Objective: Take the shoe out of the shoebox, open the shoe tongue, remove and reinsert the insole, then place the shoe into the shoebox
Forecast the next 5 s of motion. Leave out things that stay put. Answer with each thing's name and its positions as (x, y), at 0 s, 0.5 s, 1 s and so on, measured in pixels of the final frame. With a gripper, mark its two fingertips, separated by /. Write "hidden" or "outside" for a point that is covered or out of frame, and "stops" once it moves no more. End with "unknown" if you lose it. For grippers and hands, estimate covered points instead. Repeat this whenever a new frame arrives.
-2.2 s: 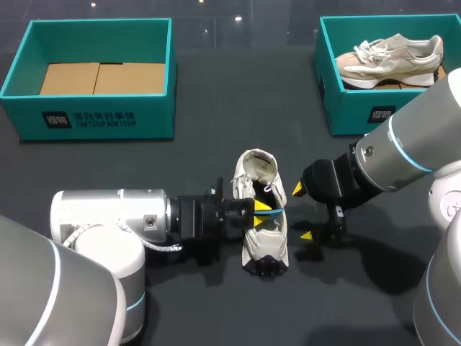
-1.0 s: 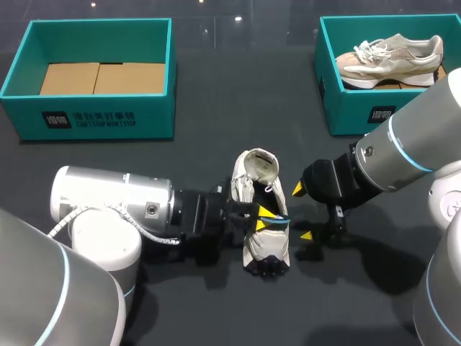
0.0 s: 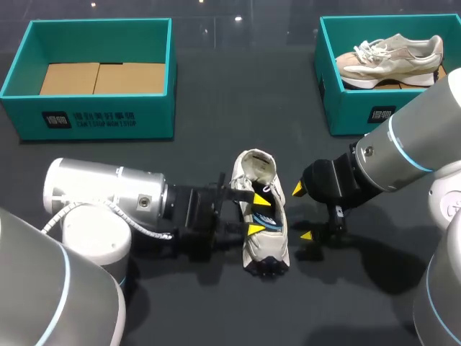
robot's left gripper: (269, 208)/(265, 227) (266, 219)/(265, 221) (268, 213)/(266, 223) (263, 211)/(256, 228) (244, 210)/(236, 228) (219, 206)/(207, 222) (185, 196)/(177, 205) (167, 178)/(167, 178) (166, 171)/(166, 171) (171, 156)/(171, 156) (211, 161)/(211, 161)
robot's right gripper: (304, 238)/(296, 200) (304, 238)/(296, 200) (304, 238)/(296, 200) (304, 238)/(296, 200) (329, 236)/(321, 198) (362, 231)/(353, 192) (374, 230)/(364, 191) stops

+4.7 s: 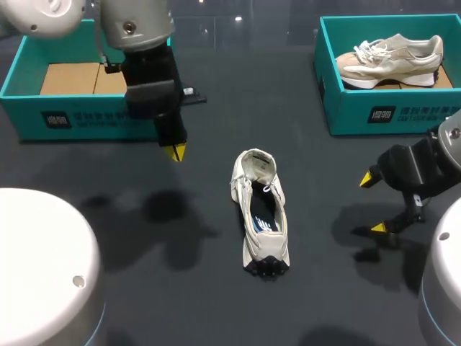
robot's left gripper: (181, 159)/(181, 159) (224, 165)/(224, 165) (239, 181)/(239, 181) (247, 188)/(247, 188) (259, 205)/(259, 205) (253, 219)/(253, 219) (256, 225)/(256, 225) (257, 234)/(257, 234) (265, 224)/(265, 224) (252, 235)/(252, 235) (269, 231)/(269, 231)

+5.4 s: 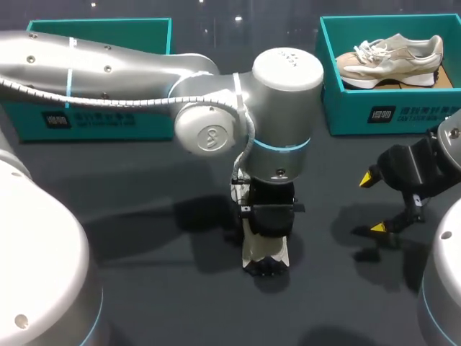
robot's left gripper: (262, 243)/(262, 243) (264, 231)/(264, 231) (266, 217)/(266, 217) (263, 210)/(263, 210) (271, 208)/(248, 213) (275, 195)/(238, 204) (275, 183)/(237, 192) (275, 165)/(237, 174) (266, 133)/(228, 140) (257, 126)/(239, 130) (265, 139)/(250, 141)

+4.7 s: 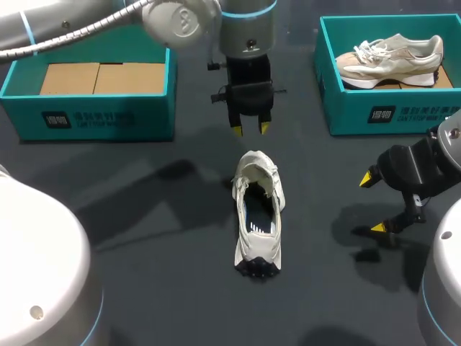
robot's left gripper: (259, 131)/(242, 134) (267, 148)/(253, 150) (266, 178)/(251, 180) (266, 173)/(252, 175) (268, 199)/(256, 200) (262, 208)/(250, 209) (267, 200)/(248, 203) (260, 192)/(220, 212) (255, 197)/(224, 223) (251, 218)/(237, 258) (255, 209)/(245, 249)

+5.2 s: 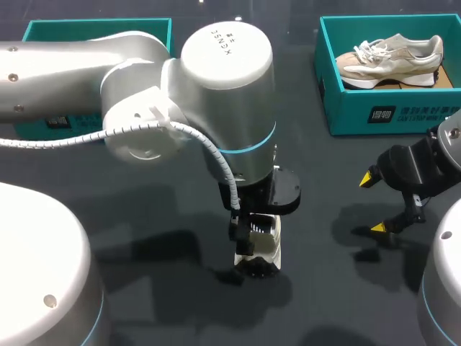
white and black sneaker: (258, 213) (258, 213) (258, 213) (258, 213) (257, 207) (252, 172) (247, 138) (236, 109) (230, 99) (204, 63) (147, 34)
robot's left gripper: (254, 213)/(249, 253) (261, 226)/(260, 266) (262, 238)/(260, 277) (260, 248)/(259, 279) (260, 261)/(260, 268) (257, 246)/(256, 254) (238, 198)/(236, 205) (216, 161)/(213, 168) (214, 161)/(211, 168) (188, 115)/(186, 122) (131, 79)/(128, 85)

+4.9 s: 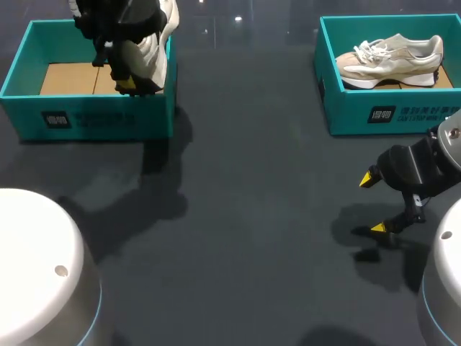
white and black sneaker: (147, 35) (136, 31) (102, 20) (67, 9) (52, 7) (51, 9) (64, 16) (71, 27) (77, 41) (81, 51) (82, 56)
robot's left gripper: (133, 81)/(131, 87) (125, 77)/(122, 83) (79, 48)/(76, 53) (38, 32)/(36, 36) (30, 34)/(27, 38) (11, 34)/(5, 37) (11, 33)/(4, 35) (3, 32)/outside (14, 44)/(6, 43) (21, 53)/(14, 52) (21, 58)/(14, 57)

